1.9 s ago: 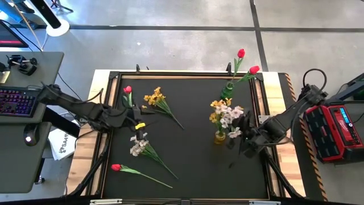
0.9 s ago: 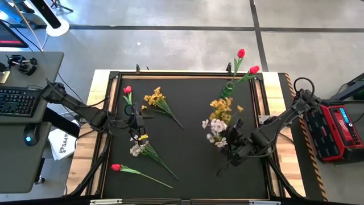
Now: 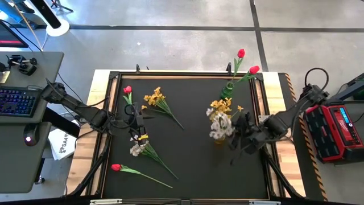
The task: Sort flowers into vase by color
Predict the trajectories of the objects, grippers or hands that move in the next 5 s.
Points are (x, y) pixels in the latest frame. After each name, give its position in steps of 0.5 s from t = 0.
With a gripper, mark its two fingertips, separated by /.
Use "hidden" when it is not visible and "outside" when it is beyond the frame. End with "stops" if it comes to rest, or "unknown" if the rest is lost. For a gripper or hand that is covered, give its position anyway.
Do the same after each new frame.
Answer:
white flower bunch: (220, 125) (214, 118) (212, 118) (210, 117) stops
red tulip: (130, 105) (130, 105) (130, 105) (130, 105) (130, 105) (130, 105) (130, 105) (130, 105) (132, 105) (132, 106) (143, 97)
left gripper: (155, 128)/(155, 117) (155, 128)/(155, 117) (148, 129)/(148, 119) (141, 130)/(141, 121) (137, 128)/(136, 120) (136, 123)/(134, 114) (135, 116)/(132, 107) (135, 113)/(131, 105) (135, 110)/(132, 106) (133, 108)/(131, 106) (138, 105)/(136, 102)
right gripper: (222, 133)/(222, 130) (218, 126)/(218, 122) (201, 142)/(202, 133) (185, 157)/(185, 144) (183, 171)/(183, 155) (202, 181)/(204, 167) (210, 185)/(213, 171) (208, 188)/(212, 173) (206, 188)/(211, 174) (206, 188)/(210, 174) (189, 178)/(192, 165)

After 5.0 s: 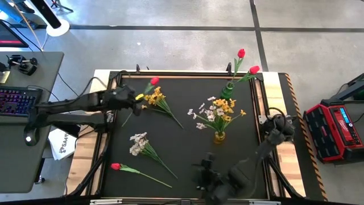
red tulip: (143, 97) (149, 118) (155, 131) (160, 132) (158, 134) (162, 134) (199, 96) (221, 77) (238, 65) (238, 64) (235, 66)
left gripper: (138, 105)/(136, 102) (142, 121)/(141, 119) (147, 131)/(147, 129) (151, 132)/(151, 130) (151, 133)/(151, 129) (152, 127)/(151, 118) (151, 119)/(147, 110) (152, 118)/(148, 110) (154, 120)/(151, 112) (154, 122)/(152, 114) (155, 123)/(153, 115)
right gripper: (189, 178)/(192, 165) (169, 157)/(173, 144) (159, 144)/(165, 131) (159, 141)/(163, 129) (157, 136)/(158, 132) (164, 136)/(165, 133) (201, 103)/(202, 101) (220, 87)/(220, 85) (232, 77)/(232, 75) stops

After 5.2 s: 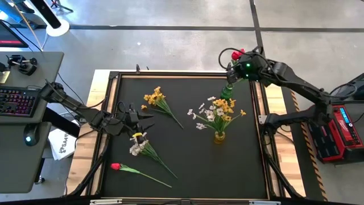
red tulip: (234, 67) (230, 71) stops
left gripper: (155, 124)/(154, 116) (155, 125)/(154, 116) (152, 127)/(151, 119) (144, 129)/(143, 121) (144, 127)/(143, 120) (146, 130)/(146, 123) (148, 136)/(149, 128) (149, 140)/(151, 131) (151, 142)/(153, 133) stops
right gripper: (230, 77)/(230, 75) (229, 79)/(229, 76) (221, 83)/(223, 71) (181, 103)/(184, 90) (171, 138)/(171, 124) (175, 163)/(177, 150) (173, 165)/(179, 156) (170, 148)/(179, 139) (172, 129)/(182, 124) (176, 125)/(180, 122) (174, 127)/(177, 125)

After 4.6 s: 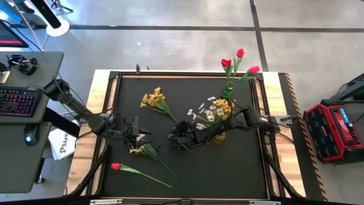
yellow flower bunch: (160, 105) (159, 106) (158, 108) (156, 110) (160, 124) (164, 137) (165, 140) (165, 139) (172, 147) (184, 161) (172, 161)
left gripper: (152, 142)/(153, 133) (152, 142)/(153, 133) (152, 142)/(153, 133) (152, 142)/(153, 133) (152, 142)/(153, 133) (152, 142)/(153, 133) (152, 142)/(153, 133) (152, 142)/(153, 133) (152, 143)/(153, 134) (151, 145)/(153, 136) (147, 154)/(150, 146)
right gripper: (177, 124)/(179, 122) (174, 128)/(176, 126) (171, 131)/(173, 130) (168, 134)/(170, 133) (173, 147)/(176, 145) (179, 159)/(181, 157) (174, 154)/(177, 152) (170, 147)/(173, 146) (180, 159)/(182, 157) (196, 179)/(198, 178) (186, 178)/(188, 177)

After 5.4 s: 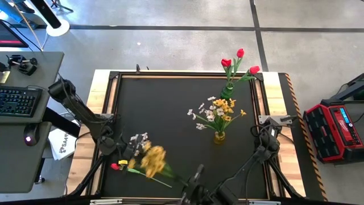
yellow flower bunch: (158, 164) (151, 199) (159, 194) (167, 190) (176, 184) (182, 178) (188, 176) (201, 171) (214, 166) (216, 168) (202, 165)
left gripper: (143, 166)/(147, 158) (148, 174)/(152, 164) (153, 174)/(157, 165) (159, 174)/(162, 165) (165, 173)/(168, 164) (169, 171)/(171, 162) (169, 168)/(170, 160) (168, 161)/(169, 153) (167, 154)/(167, 146) (167, 150)/(166, 142) (167, 150)/(166, 142)
right gripper: (175, 179)/(176, 177) (161, 195)/(162, 192) (166, 191)/(168, 189) (172, 187)/(173, 185) (178, 183)/(179, 180) (182, 179)/(183, 176) (186, 177)/(187, 174) (197, 173)/(198, 171) (207, 170)/(209, 167) (210, 172)/(212, 169) (202, 170)/(204, 168)

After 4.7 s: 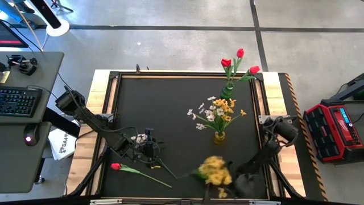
white flower bunch: (209, 117) (209, 117) (209, 117) (209, 117) (208, 117) (207, 120) (206, 126) stops
yellow flower bunch: (211, 173) (197, 159) (215, 143) (228, 130) (231, 124) stops
left gripper: (167, 150)/(166, 142) (167, 150)/(166, 142) (166, 150)/(166, 143) (166, 150)/(165, 143) (166, 150)/(165, 143) (166, 150)/(165, 143) (166, 150)/(165, 143) (166, 151)/(165, 144) (160, 154)/(160, 148) (143, 163)/(145, 155) (127, 172)/(130, 163)
right gripper: (206, 176)/(208, 174) (200, 166)/(202, 163) (216, 151)/(218, 149) (226, 141)/(228, 138) (228, 136)/(229, 134) (225, 133)/(226, 131) (222, 132)/(223, 129) (220, 134)/(224, 130) (212, 144)/(217, 137) (194, 163)/(198, 152) (176, 181)/(180, 168)

